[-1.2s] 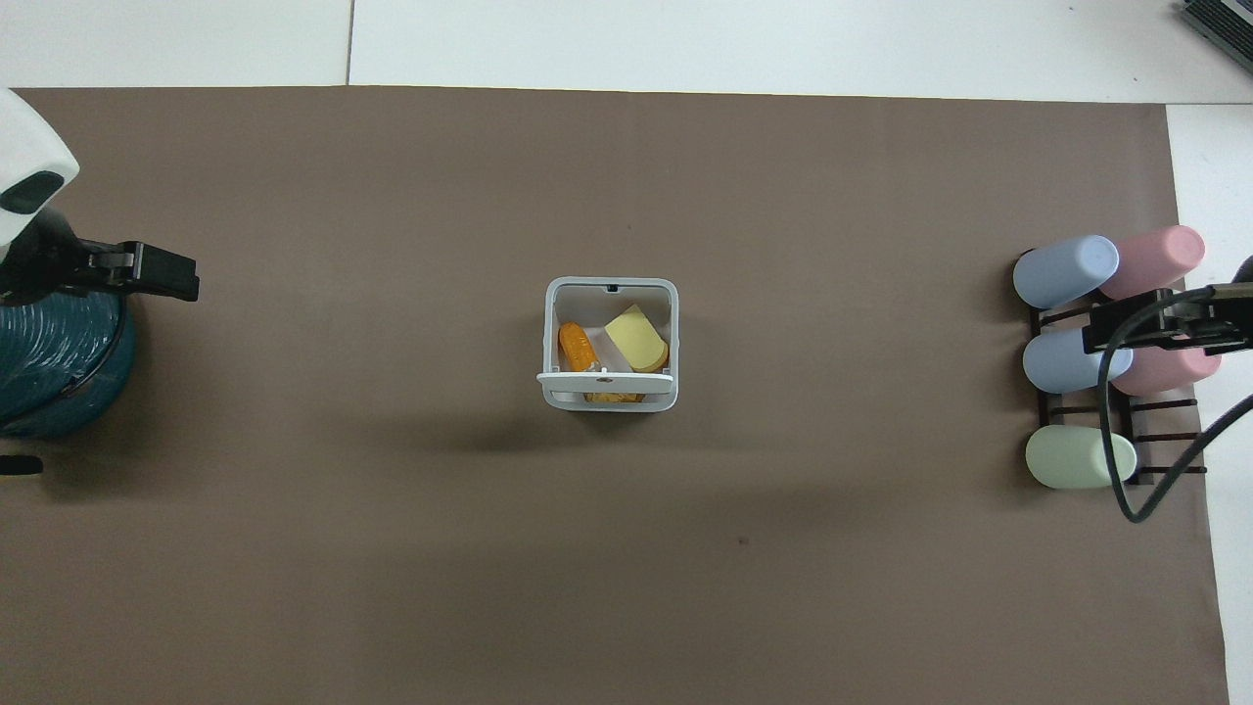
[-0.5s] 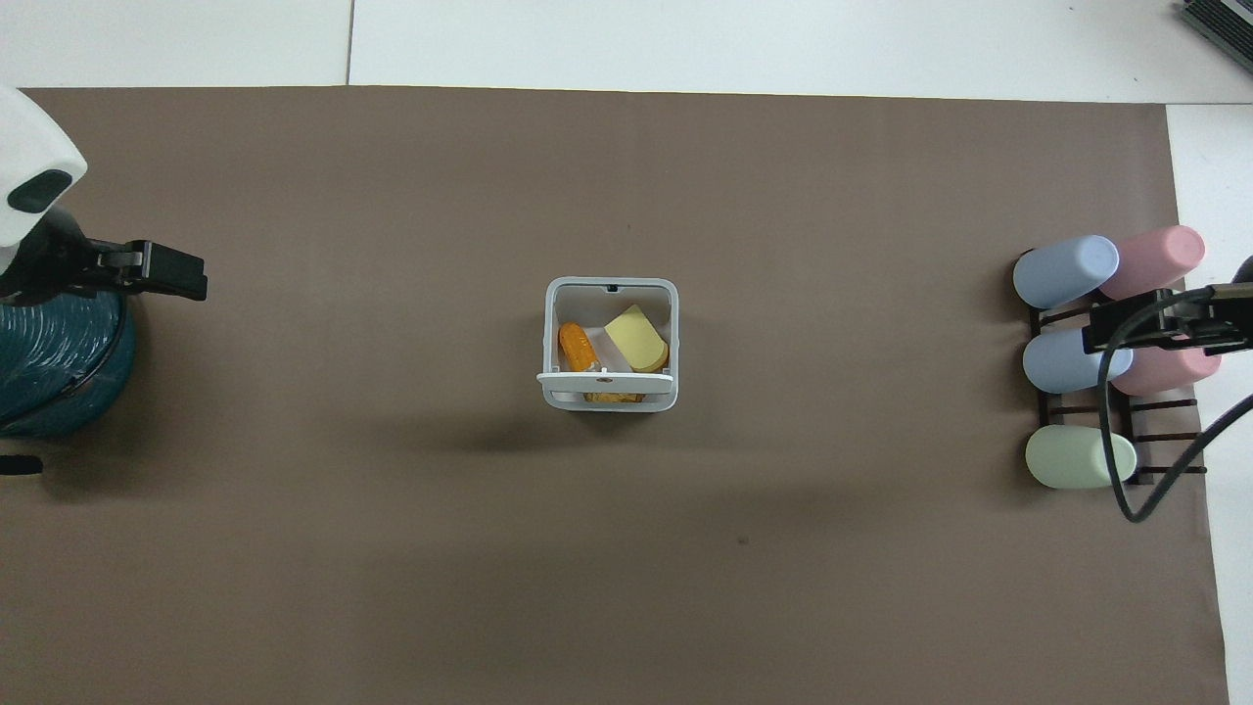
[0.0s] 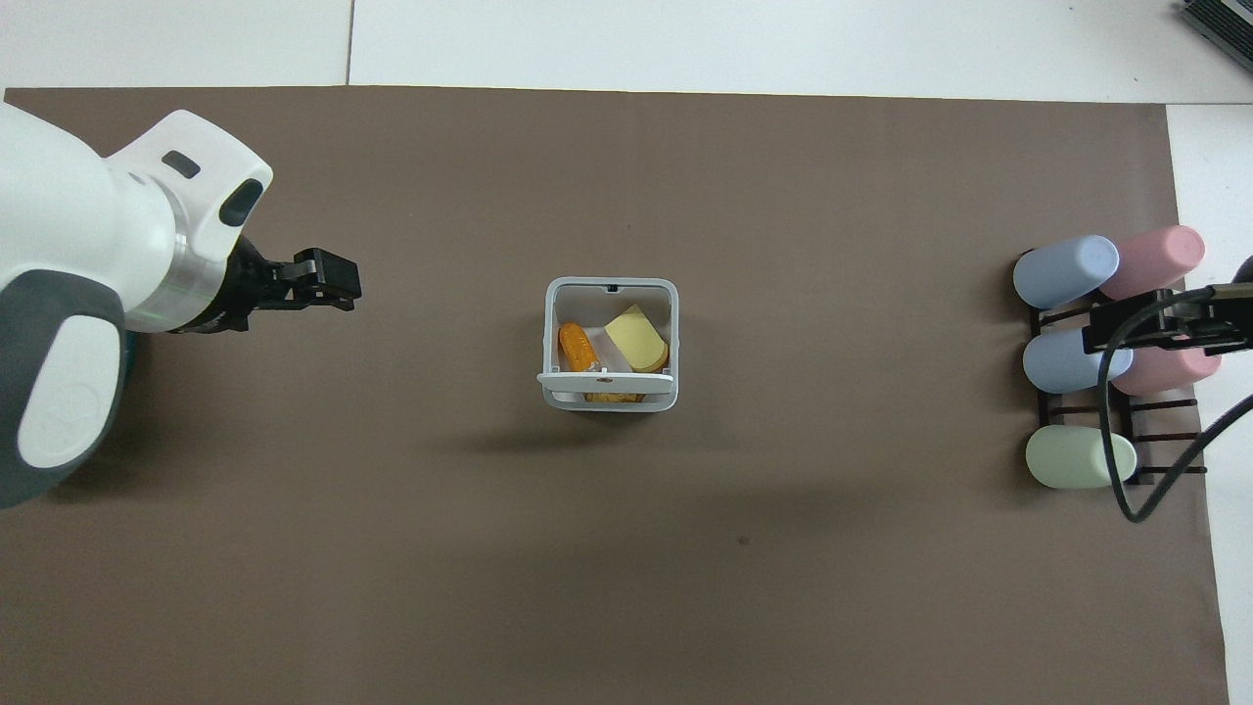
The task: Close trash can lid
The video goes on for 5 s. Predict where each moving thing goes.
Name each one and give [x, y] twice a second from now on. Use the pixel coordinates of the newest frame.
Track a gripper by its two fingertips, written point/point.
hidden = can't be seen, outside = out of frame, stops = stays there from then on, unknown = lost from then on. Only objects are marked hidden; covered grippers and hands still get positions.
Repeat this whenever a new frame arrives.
white trash can lid: [607, 382] [607, 382] [607, 382] [607, 382] [607, 382] [608, 370] [610, 355] stops
robot's left gripper: [340, 296]/[242, 315] [399, 321]/[379, 336] [437, 360]/[436, 361] [514, 385]/[513, 386] [580, 393]/[579, 394] [595, 360]/[595, 361] [608, 325]/[607, 326] [611, 314]/[611, 315] stops

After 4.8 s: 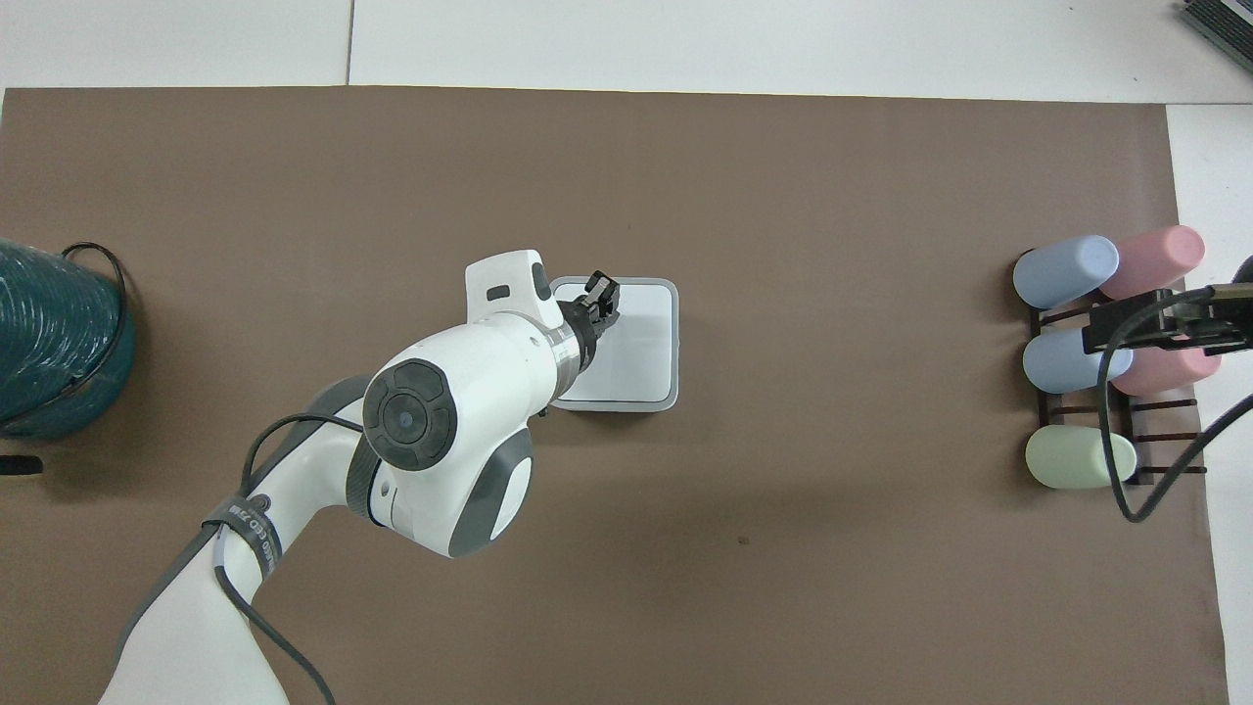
robot's left gripper: [612, 309]/[611, 310] [613, 310]/[613, 311] [615, 306]/[615, 308] [616, 303]/[615, 304] [592, 297]/[591, 298] [457, 258]/[456, 259] [259, 253]/[257, 253] [185, 270]/[179, 270] [190, 273]/[159, 272] [216, 260]/[112, 259] [217, 261]/[113, 260]

